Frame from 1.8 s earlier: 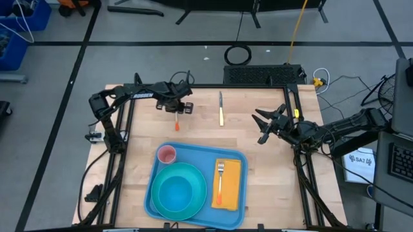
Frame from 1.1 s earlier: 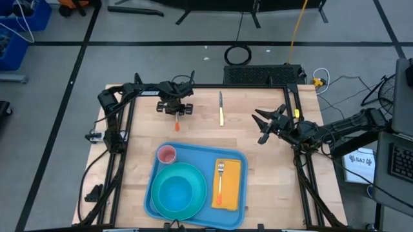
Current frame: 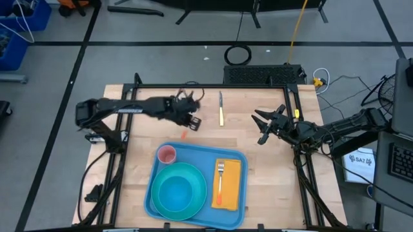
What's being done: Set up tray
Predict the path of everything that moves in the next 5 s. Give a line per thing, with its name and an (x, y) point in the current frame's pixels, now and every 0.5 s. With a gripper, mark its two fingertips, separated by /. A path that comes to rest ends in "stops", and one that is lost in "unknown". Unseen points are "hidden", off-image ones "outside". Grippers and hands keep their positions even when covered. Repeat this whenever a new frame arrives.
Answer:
orange-handled spoon: (192, 118) (221, 163) (230, 179) (230, 171) (230, 179) (230, 182) stops
robot's left gripper: (190, 121)/(190, 121) (223, 164)/(224, 165) (230, 179)/(230, 179) (232, 172)/(232, 172) (232, 182)/(232, 182) (231, 184)/(232, 184) (232, 186)/(235, 187) (232, 168)/(233, 174) (197, 148)/(197, 153) (174, 137)/(173, 141) (171, 137)/(171, 141)
robot's right gripper: (252, 114)/(255, 110) (255, 112)/(257, 108) (257, 111)/(259, 107) (257, 110)/(259, 106) (257, 110)/(260, 106) (257, 110)/(260, 106) (257, 111)/(259, 107) (251, 114)/(254, 110) (231, 103)/(233, 100) (229, 96)/(232, 93) (225, 100)/(228, 98)

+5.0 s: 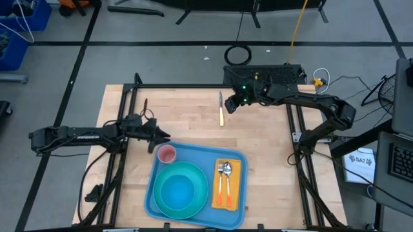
cream-handled knife: (221, 109) (221, 109) (221, 109) (221, 109) (221, 109) (221, 109) (221, 109) (222, 109) (221, 108) (219, 116) (227, 144)
robot's left gripper: (171, 137)/(171, 141) (167, 130)/(168, 134) (165, 128)/(166, 132) stops
robot's right gripper: (225, 100)/(228, 98) (224, 100)/(227, 97) (223, 103)/(226, 101) (229, 121)/(232, 119) (219, 115)/(222, 113) (219, 113)/(223, 112) (219, 115)/(223, 114) (221, 117)/(225, 116) (222, 117)/(223, 116) (213, 122)/(214, 120) (237, 169)/(238, 168)

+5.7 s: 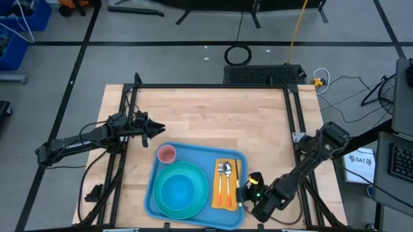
robot's right gripper: (238, 192)/(240, 192) (227, 193)/(229, 193) (234, 192)/(235, 192) (234, 192)/(236, 192) (234, 192)/(235, 192) (228, 195)/(234, 195) (233, 193)/(237, 192) (245, 157)/(249, 151) (270, 132)/(273, 127) (266, 138)/(268, 133) (257, 143)/(257, 137)

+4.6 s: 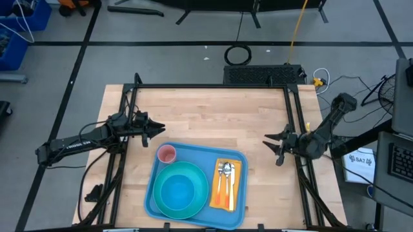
robot's right gripper: (264, 140)/(266, 135) (256, 142)/(256, 137) (253, 133)/(254, 128) (255, 132)/(256, 127) (259, 131)/(259, 126) stops

